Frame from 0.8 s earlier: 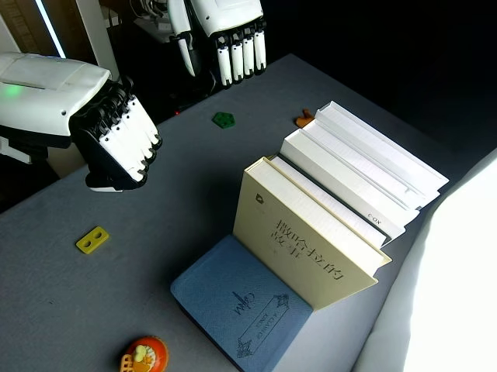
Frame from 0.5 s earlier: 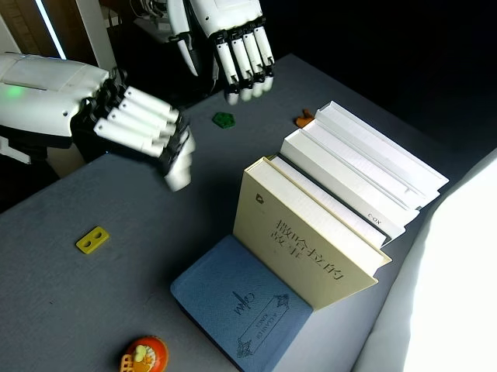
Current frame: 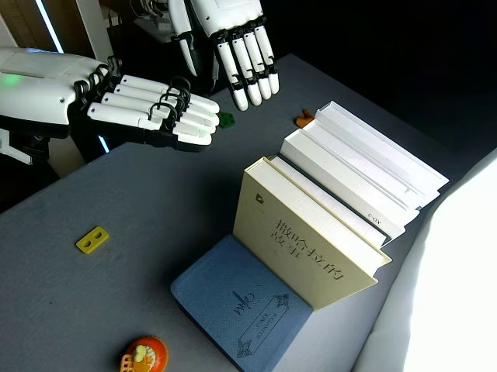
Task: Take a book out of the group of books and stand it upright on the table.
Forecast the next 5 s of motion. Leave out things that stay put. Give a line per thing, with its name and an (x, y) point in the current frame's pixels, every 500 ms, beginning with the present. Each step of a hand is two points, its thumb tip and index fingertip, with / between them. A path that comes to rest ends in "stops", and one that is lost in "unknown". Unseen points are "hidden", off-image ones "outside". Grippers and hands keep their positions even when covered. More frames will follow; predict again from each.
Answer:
black hardcover book: (313, 223) (313, 223) (313, 223) (313, 223) (313, 223) (311, 222) (303, 214) (286, 199) (271, 186) (263, 186) (259, 194)
left white robot hand: (134, 116)/(217, 109) (175, 89)/(256, 84) (204, 107)/(285, 118) (231, 119)/(311, 143) (236, 129)/(315, 155) (235, 136)/(313, 168) (221, 118)/(296, 151) (198, 93)/(270, 124) (183, 80)/(250, 109) (175, 88)/(236, 116) (168, 106)/(223, 136)

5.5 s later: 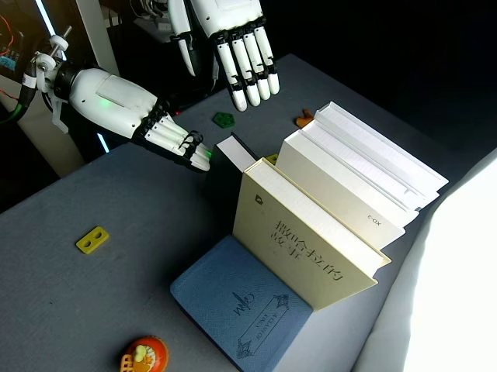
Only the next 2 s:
left white robot hand: (161, 124)/(210, 155) (153, 100)/(209, 133) (155, 80)/(217, 117) (162, 68)/(199, 97) (159, 89)/(172, 116)
right white robot hand: (194, 75)/(241, 110) (194, 75)/(241, 110) (194, 75)/(240, 110) (196, 75)/(221, 96) (197, 74)/(222, 81)

